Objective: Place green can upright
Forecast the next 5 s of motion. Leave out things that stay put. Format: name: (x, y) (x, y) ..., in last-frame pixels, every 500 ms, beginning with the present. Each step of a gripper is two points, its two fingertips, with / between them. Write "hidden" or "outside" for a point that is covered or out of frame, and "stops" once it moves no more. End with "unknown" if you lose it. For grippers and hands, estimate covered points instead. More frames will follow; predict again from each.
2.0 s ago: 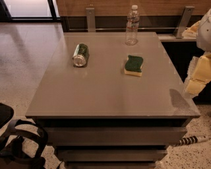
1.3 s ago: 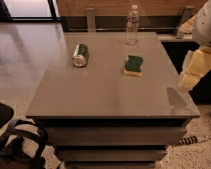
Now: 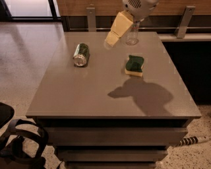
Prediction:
green can: (81, 55) (81, 55) (81, 55) (81, 55) (81, 55) (81, 55) (81, 55) (81, 55) (81, 55) (79, 55) (76, 56)
robot gripper: (107, 47)/(141, 20) (100, 43)/(137, 20) (91, 40)/(131, 20) (77, 39)/(120, 22) (64, 45)/(109, 29) (62, 47)/(106, 36) (62, 48)/(105, 39) (61, 49)/(103, 46) (61, 50)/(102, 53) (63, 50)/(95, 52) (65, 50)/(87, 50)

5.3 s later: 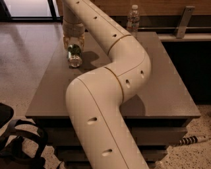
green can: (75, 56) (73, 55) (70, 55) (71, 55) (74, 54) (77, 54) (76, 54) (77, 54) (78, 54) (75, 54) (73, 55)
robot gripper: (66, 50)/(82, 50) (64, 49)/(81, 50) (62, 49)/(79, 50) (60, 48)/(82, 49) (52, 45)/(91, 47) (53, 46)/(92, 47) (54, 47)/(93, 48) (55, 47)/(95, 48) (52, 48)/(93, 48) (52, 52)/(92, 51) (57, 54)/(87, 54)

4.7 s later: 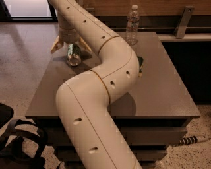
green can: (74, 54) (72, 55) (72, 54) (70, 54) (70, 54) (83, 48) (94, 45) (99, 51) (101, 52) (104, 50) (108, 39)
robot gripper: (51, 53)/(91, 52) (59, 55)/(85, 55) (64, 55)/(80, 55) (62, 55)/(78, 55) (62, 54)/(78, 54) (75, 46)/(91, 47) (85, 39)/(102, 42) (90, 45)/(106, 47) (91, 47)/(106, 45) (93, 44)/(106, 39) (96, 33)/(106, 27)

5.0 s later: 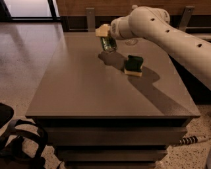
green can: (108, 39) (107, 33) (101, 32) (95, 37) (92, 39) (90, 40) (90, 41) (91, 45) (91, 50) stops
robot gripper: (96, 33)/(106, 27) (95, 28)/(106, 23) (88, 28)/(100, 22) (83, 33)/(97, 25) (79, 35)/(94, 26) (78, 36)/(92, 27) (77, 37)/(91, 28) (79, 41)/(93, 32) (80, 45)/(94, 37) stops

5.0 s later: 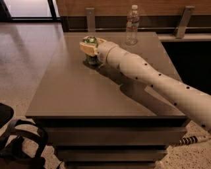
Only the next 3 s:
robot gripper: (80, 45)/(94, 38) (80, 45)/(94, 38) (80, 45)/(94, 38) (80, 44)/(95, 38) (81, 47)/(101, 40) (82, 52)/(109, 43) (83, 56)/(118, 46)

